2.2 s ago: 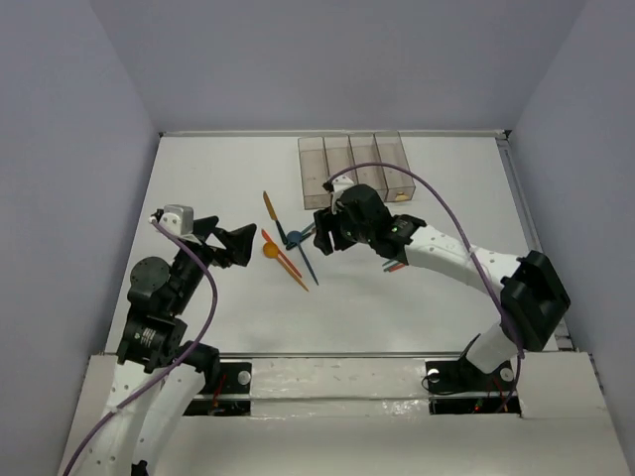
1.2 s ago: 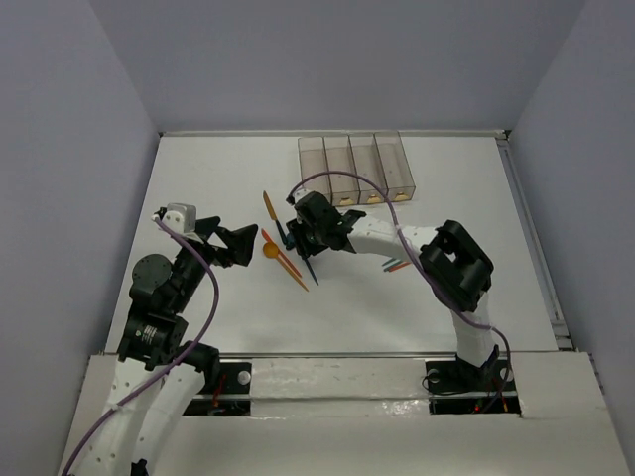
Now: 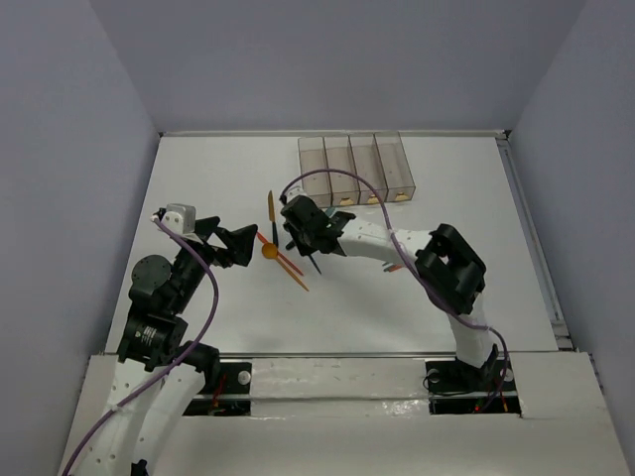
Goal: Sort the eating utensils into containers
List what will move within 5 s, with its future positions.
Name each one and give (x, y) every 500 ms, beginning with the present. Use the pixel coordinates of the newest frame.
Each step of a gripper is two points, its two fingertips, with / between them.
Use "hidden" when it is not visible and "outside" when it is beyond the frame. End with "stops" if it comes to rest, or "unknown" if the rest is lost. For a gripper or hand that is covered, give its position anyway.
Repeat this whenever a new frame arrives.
blue spoon: (306, 248) (311, 173) (343, 149) (362, 152) (364, 168) (363, 178) stops
orange spoon: (285, 267) (285, 267) (285, 267) (285, 267) (285, 267) (285, 267) (285, 267) (285, 267) (282, 268) (280, 236) (347, 158)
left gripper: (220, 217)/(258, 225) (218, 217)/(257, 225) (219, 217)/(257, 225) (219, 217)/(257, 224) (219, 217)/(257, 225) (215, 217)/(255, 224) (212, 217)/(250, 222) (213, 218)/(252, 223) (213, 218)/(252, 223) (213, 218)/(252, 223) (206, 218)/(246, 219)
right gripper: (302, 250)/(309, 248) (314, 183)/(319, 183) (344, 159)/(350, 159) (359, 159)/(369, 159) (345, 174)/(360, 173) (307, 226)/(321, 229) (281, 270)/(292, 276) (281, 272)/(292, 275) (283, 275)/(290, 275) (286, 249)/(292, 247) (347, 174)/(353, 174)

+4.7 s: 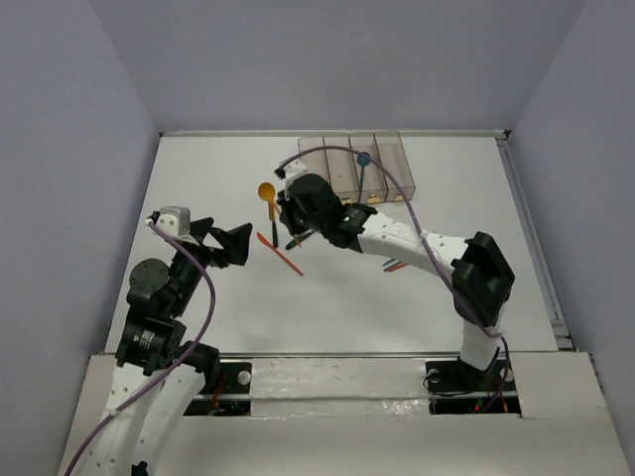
orange spoon: (280, 214) (369, 144) (370, 166) (371, 173) stops
gold knife with dark handle: (273, 218) (273, 218) (273, 218) (273, 218) (273, 218) hidden hidden (260, 174) (300, 161) (309, 160) hidden
left gripper: (212, 218)/(252, 223) (204, 218)/(244, 218) (204, 218)/(244, 218) (200, 219)/(240, 218) stops
right gripper: (288, 230)/(294, 229) (367, 157)/(374, 157) (365, 161)/(377, 161) (316, 195)/(330, 194) (269, 233)/(283, 230) (271, 240)/(283, 238) (274, 238)/(281, 237) (271, 213)/(277, 212) (303, 190)/(309, 190) (310, 185)/(317, 185) (309, 190)/(321, 190)

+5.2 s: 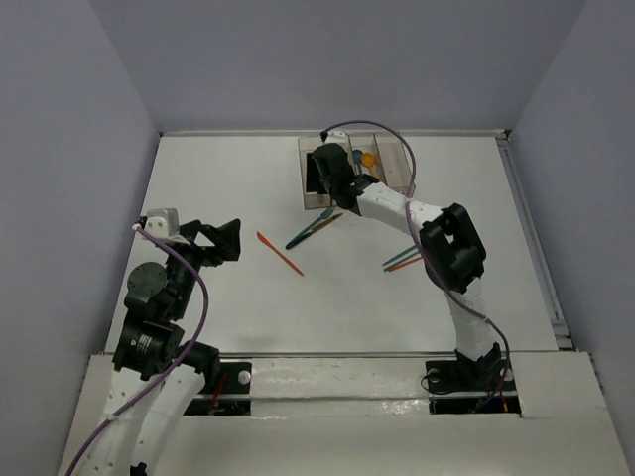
gold knife with dark handle: (314, 232) (314, 232) (314, 232) (317, 231) hidden hidden hidden (323, 202) (313, 168) (309, 174) (308, 176)
right gripper: (309, 192)/(324, 192) (289, 247)/(306, 246) (291, 246)/(303, 248) (296, 247)/(303, 251) (310, 254)/(315, 256) (330, 261)/(335, 263) (345, 262)/(350, 263) (330, 234)/(336, 234) (317, 191)/(325, 191) (310, 184)/(323, 184) (300, 216)/(313, 220)

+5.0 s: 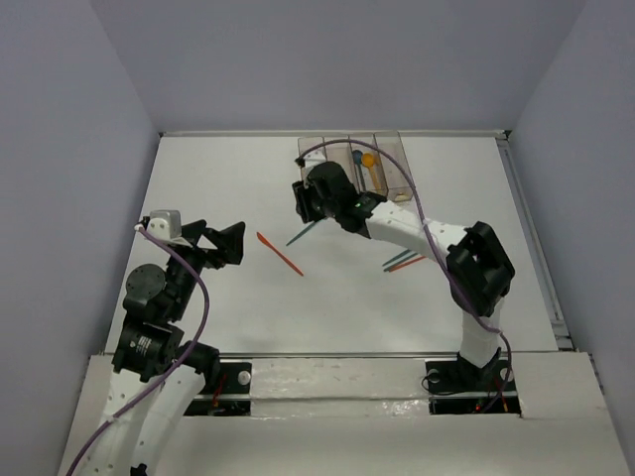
orange plastic knife: (280, 254) (279, 252) (281, 248) (284, 244) (284, 244) (284, 244) (283, 245) (284, 245) (285, 244) (288, 220) (300, 175)
right gripper: (300, 216)/(313, 220) (275, 257)/(290, 272) (275, 258)/(293, 282) (276, 250)/(293, 272) (273, 236)/(288, 251) (274, 230)/(286, 241) (281, 237)/(290, 246) (288, 242)/(294, 250) (289, 246)/(295, 253) (295, 230)/(300, 232) (307, 189)/(313, 189)

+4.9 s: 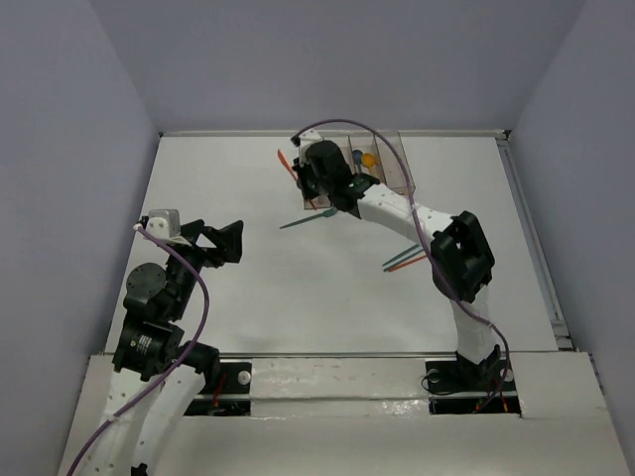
orange plastic knife: (297, 179) (314, 156) (314, 177) stops
teal fork: (411, 249) (411, 249) (411, 249) (411, 249) (411, 249) (411, 249) (410, 249) (408, 248) (396, 242) (359, 167) (340, 164)
right gripper: (305, 194)/(311, 193) (316, 170)/(321, 170) (311, 178)/(326, 178) (309, 193)/(326, 194) (385, 240)/(398, 246) (407, 246)/(418, 256) (403, 247)/(414, 254) (401, 247)/(409, 252) (391, 243)/(398, 246) (358, 177)/(364, 178) (338, 168)/(346, 168)

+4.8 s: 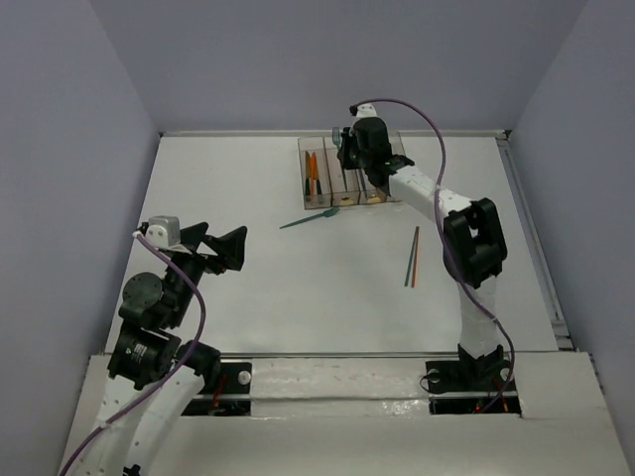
teal fork: (310, 218) (310, 218) (310, 218) (310, 218) (310, 218) (310, 218) (310, 219) (319, 226) hidden hidden (343, 169)
teal fork: (340, 159) (340, 173) (339, 178) stops
right gripper: (341, 167)/(347, 167) (334, 169)/(345, 169) (296, 209)/(312, 210) (290, 221)/(304, 227) (294, 219)/(304, 228) (296, 220)/(303, 228) (296, 221)/(303, 227) (309, 235)/(314, 238) (329, 253)/(335, 255) (340, 242)/(346, 243) (343, 200)/(349, 200)

